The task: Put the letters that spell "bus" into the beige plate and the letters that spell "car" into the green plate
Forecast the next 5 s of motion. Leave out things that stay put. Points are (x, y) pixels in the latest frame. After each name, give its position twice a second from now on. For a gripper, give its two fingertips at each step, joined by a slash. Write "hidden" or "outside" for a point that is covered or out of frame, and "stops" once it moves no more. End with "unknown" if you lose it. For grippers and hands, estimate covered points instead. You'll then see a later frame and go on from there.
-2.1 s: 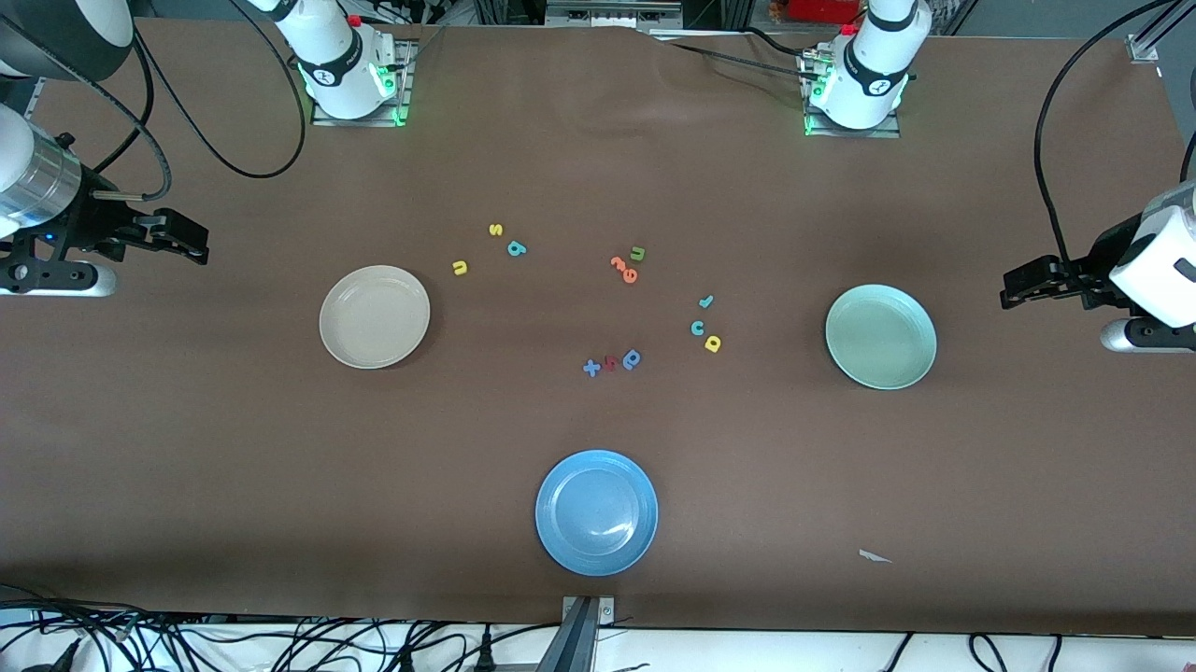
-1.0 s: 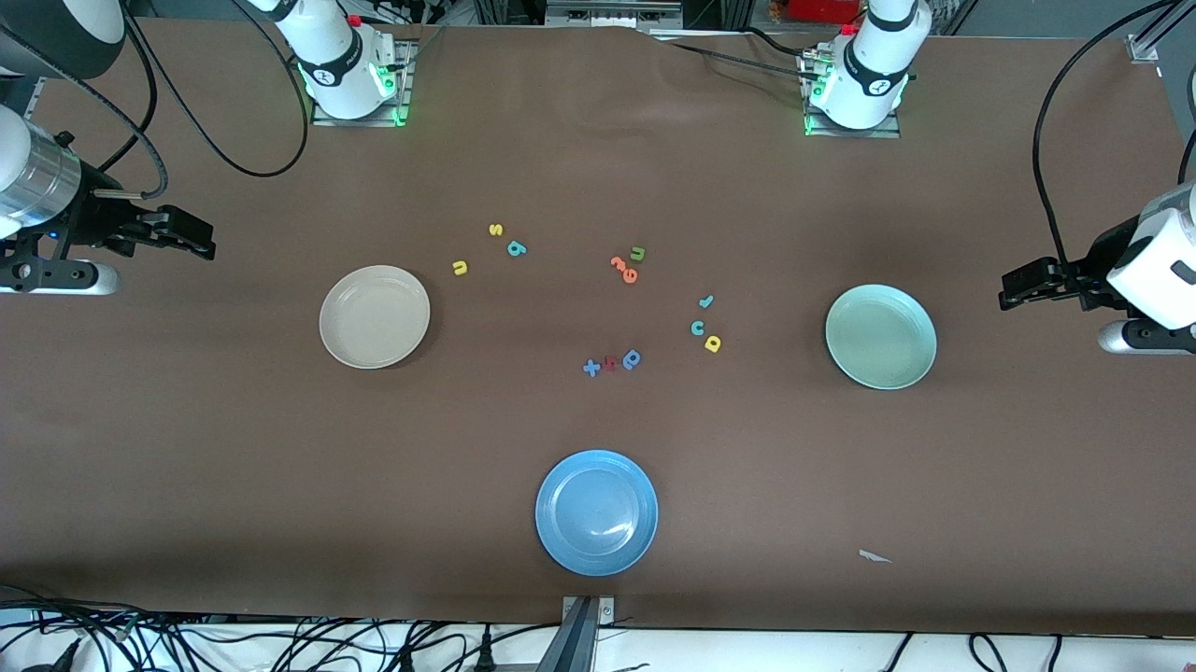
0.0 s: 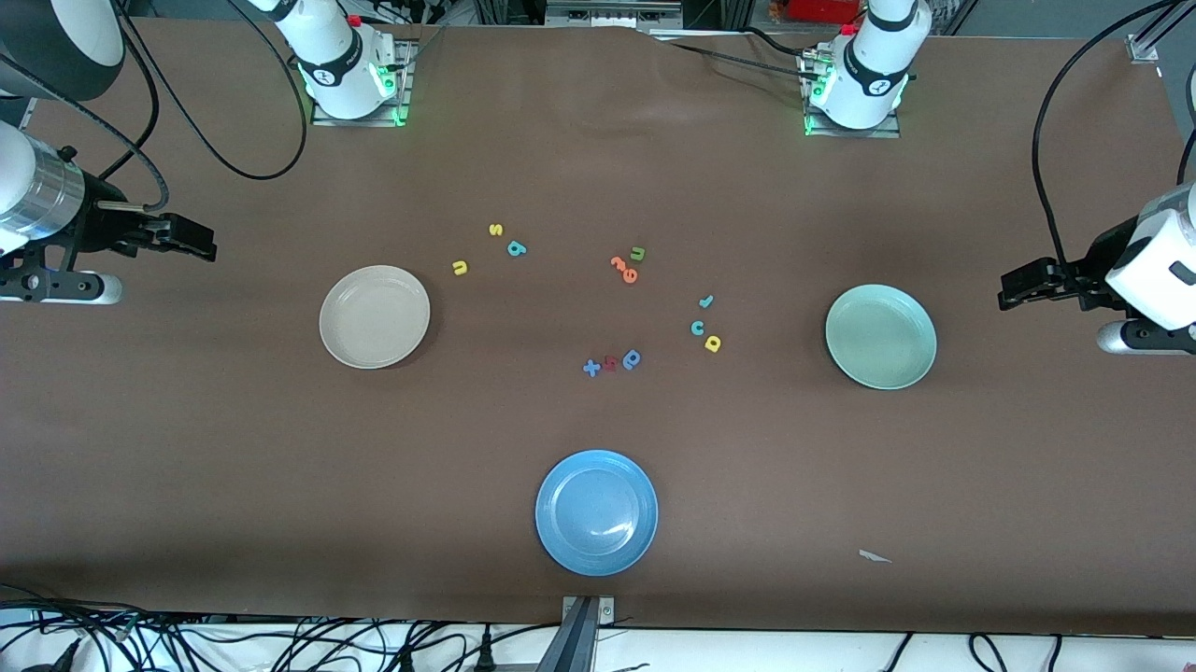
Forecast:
robot's left gripper: (1002, 297)/(1077, 298) (1002, 297)/(1076, 298) (1002, 297)/(1076, 298) (1002, 297)/(1076, 298) (1002, 297)/(1076, 298) (1002, 297)/(1076, 298) (1002, 297)/(1076, 298) (1001, 297)/(1076, 298) (1003, 304)/(1075, 301) (907, 331)/(971, 333) (782, 372)/(839, 366)
robot's right gripper: (140, 250)/(211, 254) (144, 249)/(215, 252) (147, 250)/(218, 252) (146, 257)/(217, 259) (147, 262)/(218, 264) (147, 263)/(218, 265) (146, 263)/(216, 266) (141, 263)/(212, 266) (141, 267)/(211, 266) (218, 278)/(286, 279) (333, 282)/(397, 292)

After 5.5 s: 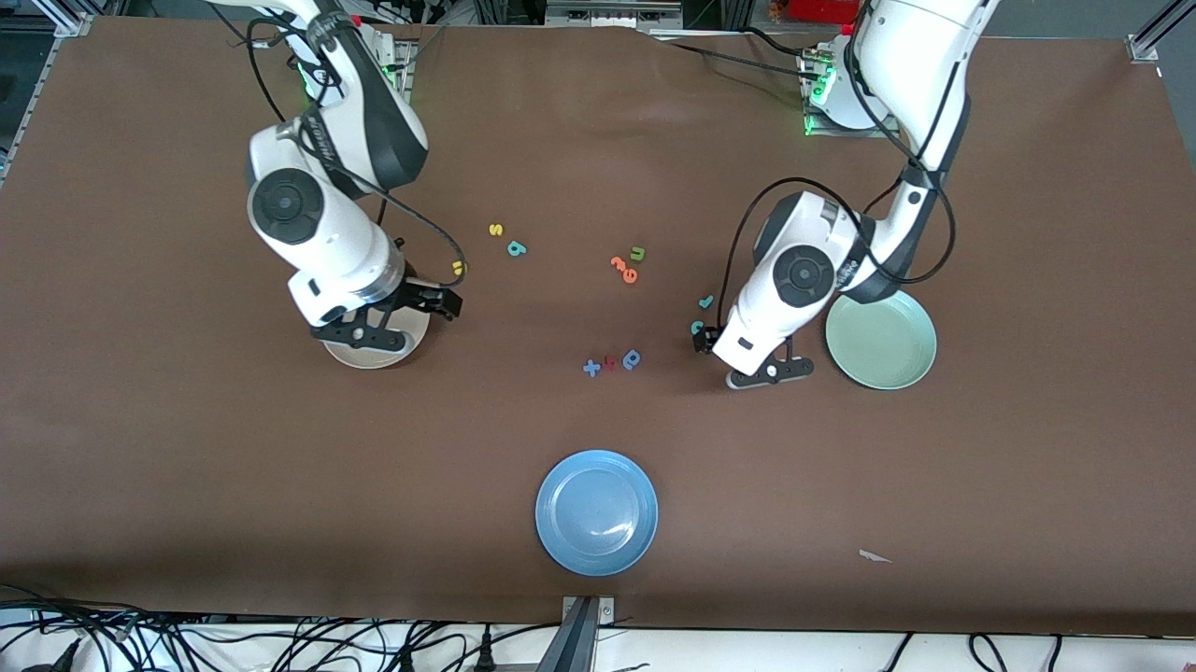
yellow letter u: (460, 267) hidden (460, 267) (462, 268) (464, 270) (465, 271) hidden hidden hidden hidden (376, 310)
robot's left gripper: (705, 345)/(754, 336) (697, 342)/(739, 323) (692, 349)/(729, 323) (688, 349)/(721, 323) (691, 349)/(715, 329) (692, 349)/(716, 330) (696, 351)/(718, 335) (699, 351)/(718, 337) (701, 349)/(715, 339) (705, 344)/(718, 336) (771, 343)/(787, 339)
robot's right gripper: (394, 305)/(448, 313) (429, 282)/(478, 287) (427, 262)/(472, 265) (439, 262)/(482, 264) (452, 267)/(478, 268) (459, 268)/(474, 268) (440, 248)/(455, 247) (377, 272)/(393, 269) (363, 299)/(378, 297) (362, 306)/(387, 302) (352, 297)/(399, 293)

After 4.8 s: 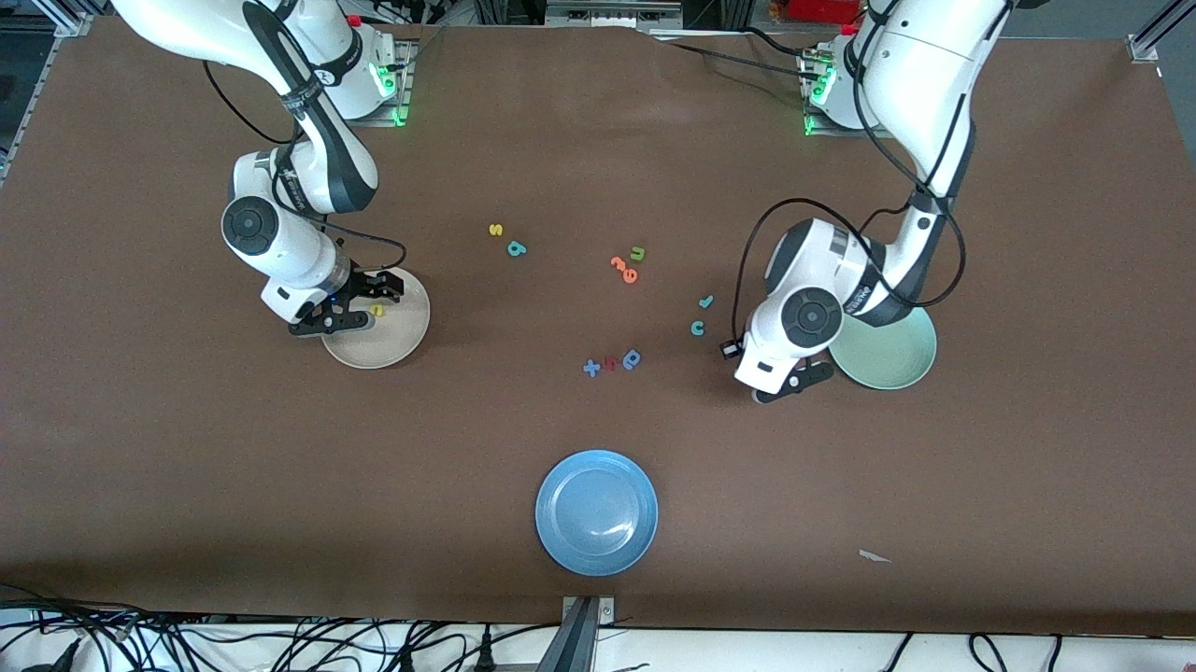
yellow letter s: (495, 230) (495, 230) (495, 230) (495, 230) (495, 230) hidden hidden hidden hidden (391, 297) (391, 297)
robot's left gripper: (738, 342)/(752, 336) (823, 342)/(840, 340) (843, 338)/(860, 337) (850, 328)/(874, 328) (781, 323)/(830, 323) (684, 312)/(731, 311) (672, 326)/(716, 324) (675, 326)/(712, 324) (680, 325)/(707, 324) (686, 325)/(702, 324) (691, 325)/(704, 324)
robot's right gripper: (348, 304)/(394, 298) (400, 276)/(448, 276) (446, 254)/(492, 257) (464, 236)/(508, 238) (465, 229)/(504, 231) (480, 232)/(493, 233) (476, 231)/(489, 232) (421, 250)/(435, 249) (376, 271)/(390, 270) (373, 276)/(405, 273) (395, 264)/(441, 266)

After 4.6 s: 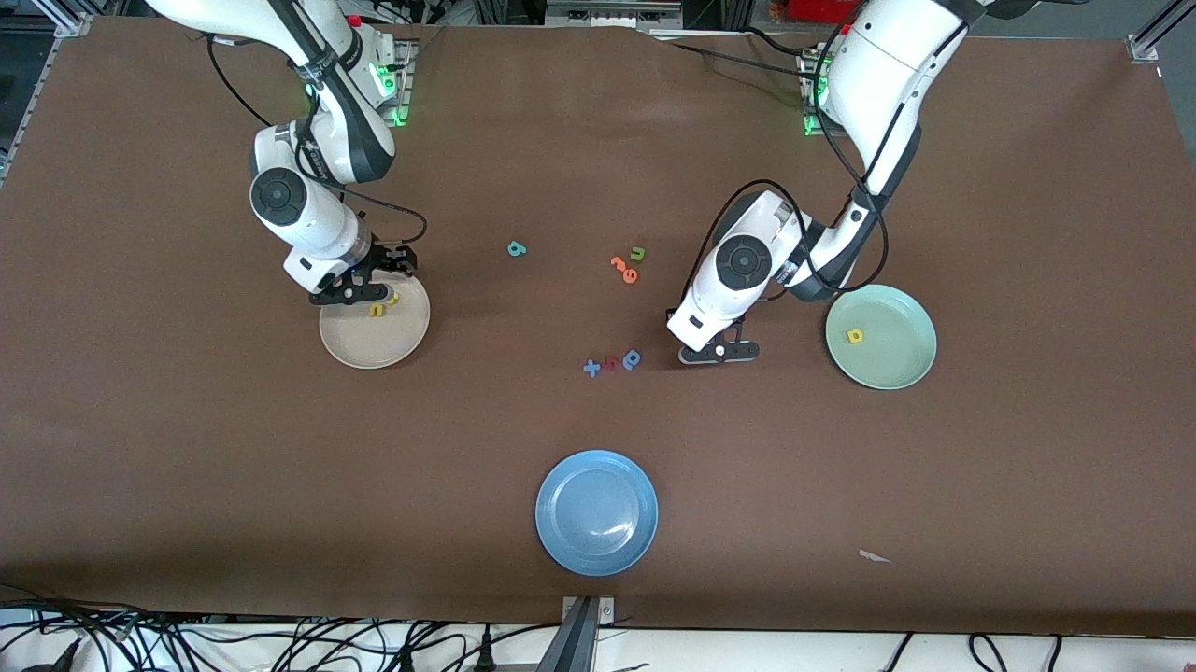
teal letter b: (516, 248) (516, 248) (516, 248) (516, 248) (516, 248) hidden hidden hidden (409, 312) stops
robot's left gripper: (687, 325)/(701, 325) (695, 326)/(708, 325) (788, 332)/(801, 334) (872, 331)/(887, 337) (806, 327)/(851, 336) (713, 308)/(761, 308) (690, 294)/(735, 290) (693, 293)/(727, 289) (690, 292)/(720, 289) (690, 293)/(714, 291) (692, 294)/(709, 293)
robot's right gripper: (371, 276)/(406, 273) (406, 260)/(452, 263) (476, 241)/(519, 248) (487, 243)/(528, 250) (500, 249)/(522, 252) (500, 252)/(519, 254) (433, 260)/(454, 261) (359, 284)/(381, 282) (350, 286)/(392, 283) (326, 294)/(380, 291) (247, 286)/(311, 287)

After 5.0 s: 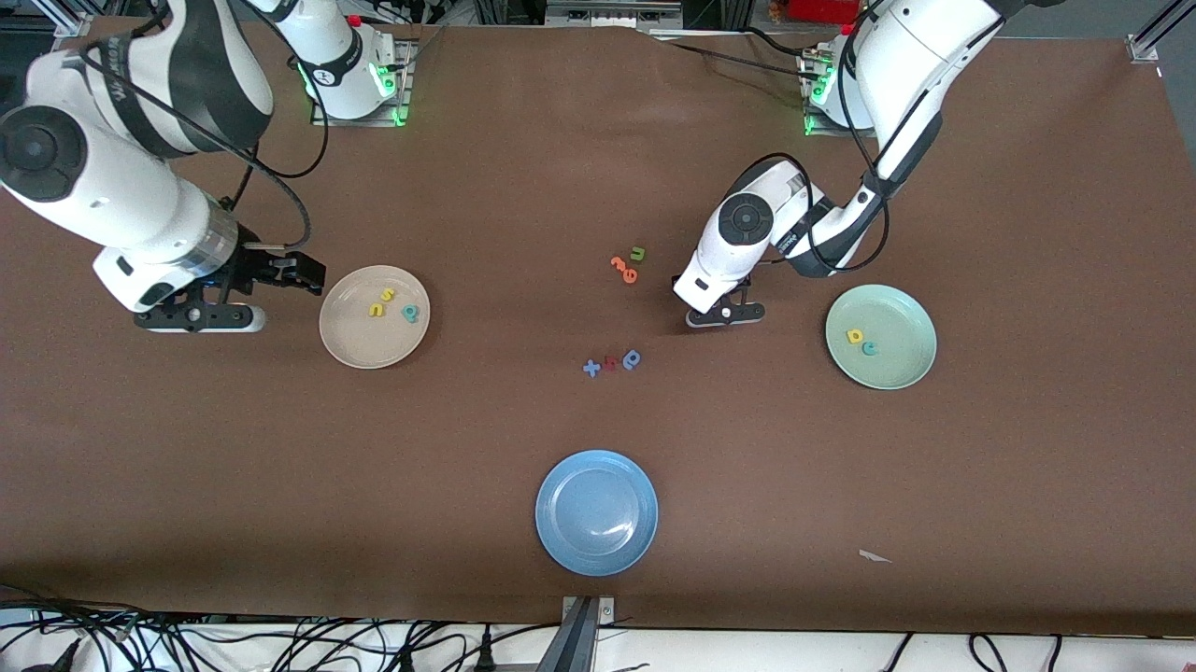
robot's left gripper: (692, 294)/(710, 293) (694, 294)/(706, 293) (695, 295)/(706, 294) (697, 295)/(704, 294) (698, 295)/(704, 295) (706, 300)/(711, 300) (770, 315)/(776, 315) (865, 318)/(871, 319) (897, 314)/(939, 320) (964, 312)/(1027, 314) (1003, 280)/(1075, 276)
robot's right gripper: (253, 288)/(316, 288) (174, 252)/(247, 255) (137, 240)/(211, 247) (133, 241)/(207, 248) (134, 242)/(208, 249) (136, 243)/(209, 250) (134, 244)/(207, 250) (132, 246)/(206, 249) (131, 250)/(205, 254) (131, 255)/(206, 259) (137, 261)/(210, 264)

